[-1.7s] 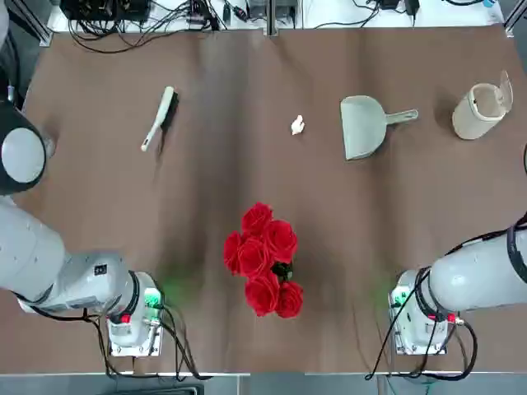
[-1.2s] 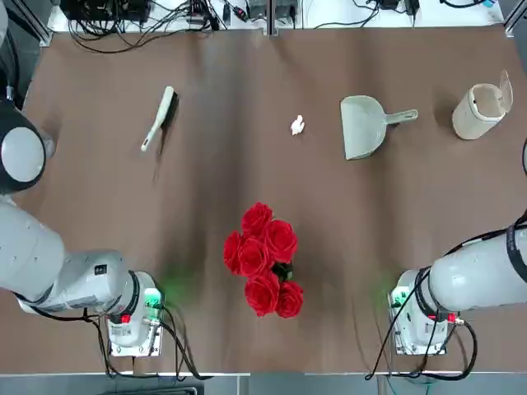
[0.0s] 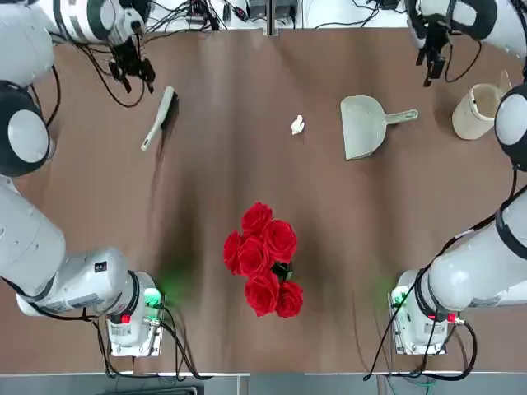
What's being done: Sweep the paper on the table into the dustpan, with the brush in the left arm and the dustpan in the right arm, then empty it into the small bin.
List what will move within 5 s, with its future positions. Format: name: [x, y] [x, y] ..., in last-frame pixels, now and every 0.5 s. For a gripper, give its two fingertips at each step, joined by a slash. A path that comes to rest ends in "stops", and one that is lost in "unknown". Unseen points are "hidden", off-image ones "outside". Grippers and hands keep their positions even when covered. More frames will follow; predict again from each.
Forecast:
white hand brush with black bristles: [163, 116] [163, 116] [163, 116] [163, 116] [163, 116] [162, 109] [167, 82] [192, 91] [213, 100] [234, 109] [257, 123]
pale green dustpan: [368, 125] [368, 125] [368, 125] [368, 125] [368, 125] [368, 126] [367, 125] [359, 127] [344, 128] [328, 129] [320, 130]
left gripper: [129, 91]/[152, 91] [133, 110]/[154, 113] [136, 126]/[155, 130] [139, 139]/[155, 142] [142, 142]/[153, 145] [146, 134]/[153, 136] [152, 110]/[158, 112] [178, 118]/[184, 119] [200, 128]/[207, 129] [222, 137]/[230, 138] [248, 150]/[255, 151]
right gripper: [426, 86]/[418, 65] [415, 106]/[408, 85] [409, 118]/[403, 98] [406, 123]/[400, 105] [405, 123]/[399, 105] [404, 121]/[401, 109] [403, 120]/[401, 109] [394, 123]/[394, 113] [378, 128]/[378, 117] [362, 132]/[362, 121] [354, 135]/[354, 124]

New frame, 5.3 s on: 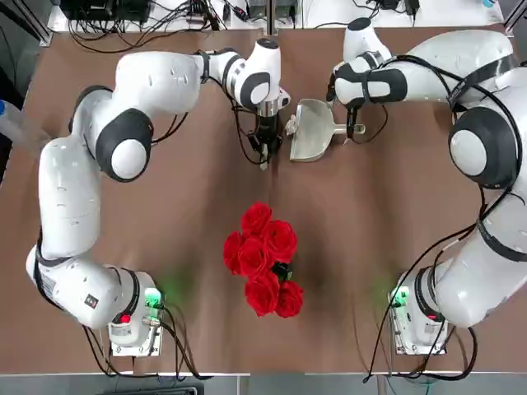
white hand brush with black bristles: [270, 133] [282, 137] [293, 142] [274, 118] [248, 90] [192, 69] [161, 87] [164, 114] [165, 116] stops
pale green dustpan: [316, 130] [311, 129] [311, 129] [315, 119] [319, 102] [324, 87] [333, 71] [359, 56] [381, 52] [395, 51] [418, 33]
crumpled white paper: [291, 125] [292, 125] [305, 129] [304, 122] [309, 103] [314, 87] [325, 71] [349, 49] hidden hidden hidden
left gripper: [262, 159]/[269, 160] [273, 163]/[281, 164] [286, 169]/[293, 169] [267, 146]/[274, 146] [240, 117]/[249, 117] [184, 97]/[191, 98] [148, 115]/[156, 116] [152, 139]/[158, 140] [153, 142]/[160, 143] [147, 142]/[165, 143] [139, 115]/[161, 115]
right gripper: [349, 137]/[350, 125] [343, 138]/[344, 126] [343, 138]/[344, 126] [347, 131]/[348, 118] [351, 120]/[352, 109] [355, 109]/[358, 98] [361, 98]/[366, 86] [372, 81]/[380, 74] [388, 73]/[398, 70] [397, 70]/[408, 68] [409, 52]/[419, 52]

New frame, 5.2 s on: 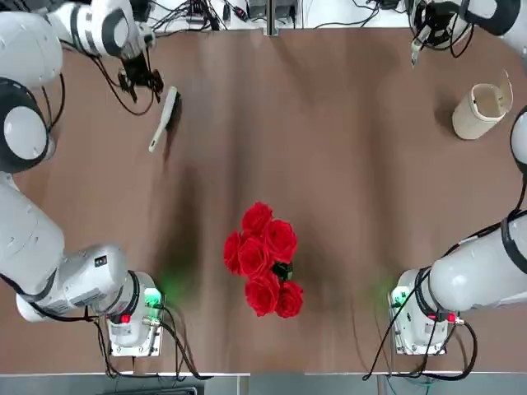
pale green dustpan: [428, 25] [437, 42] [446, 59] [455, 76] [460, 90] [468, 100] [478, 110] [482, 114] [488, 117] [496, 114] [499, 115]
right gripper: [414, 44]/[424, 44] [416, 52]/[424, 48] [419, 61]/[424, 53] [421, 70]/[423, 58] [428, 83]/[431, 71] [436, 90]/[440, 77] [446, 95]/[450, 81] [450, 99]/[454, 85] [456, 102]/[459, 87] [466, 100]/[469, 85] [472, 101]/[474, 85]

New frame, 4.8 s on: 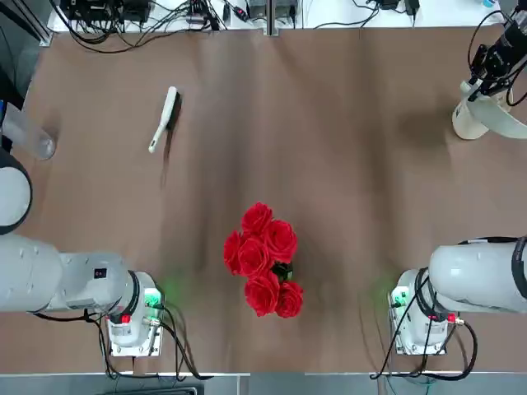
pale green dustpan: [498, 114] [500, 116] [503, 117] [507, 119] [511, 123] [513, 125] [514, 123] [514, 125] [515, 120] [516, 114] [518, 113]
right gripper: [470, 100]/[473, 84] [474, 103]/[476, 86] [483, 105]/[484, 88] [491, 108]/[491, 90] [497, 113]/[498, 95] [501, 117]/[501, 98] [507, 113]/[507, 95] [508, 115]/[509, 94] [512, 110]/[511, 91] [518, 103]/[513, 87] [521, 102]/[516, 87]

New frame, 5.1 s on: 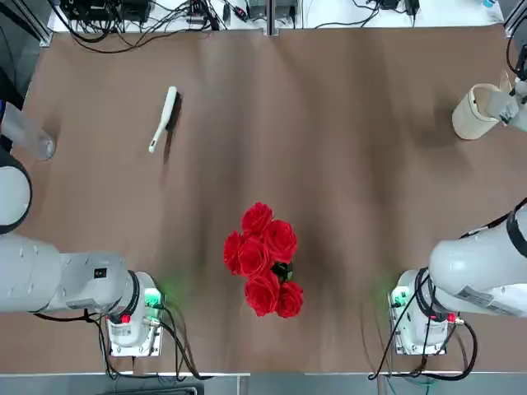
pale green dustpan: [518, 113] [513, 108] [515, 98] [516, 99] [512, 105] [511, 105] [514, 106] [520, 96] [519, 92] [499, 81] [450, 62]
right gripper: [522, 102]/[516, 87] [518, 97]/[510, 84] [521, 89]/[512, 76] [521, 90]/[512, 77] [517, 96]/[507, 85] [515, 96]/[505, 86] [522, 95]/[512, 84] [525, 86]/[517, 77] [525, 83]/[516, 73] [506, 75]/[494, 67] [462, 60]/[451, 55]

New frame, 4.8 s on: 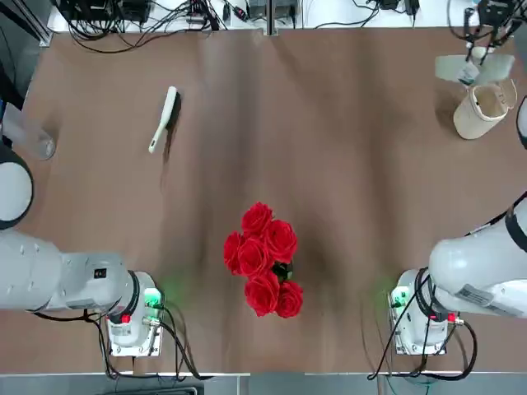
pale green dustpan: [475, 67] [413, 54] [374, 58] [371, 75] [381, 92] [382, 102] [380, 111] [377, 116] stops
right gripper: [482, 63]/[468, 59] [433, 55]/[427, 48] [408, 58]/[406, 47] [411, 68]/[410, 57] [422, 81]/[421, 70] [421, 91]/[419, 81] [417, 101]/[416, 91] [413, 108]/[412, 98] [415, 98]/[414, 86] [426, 69]/[427, 52] [437, 39]/[439, 18]

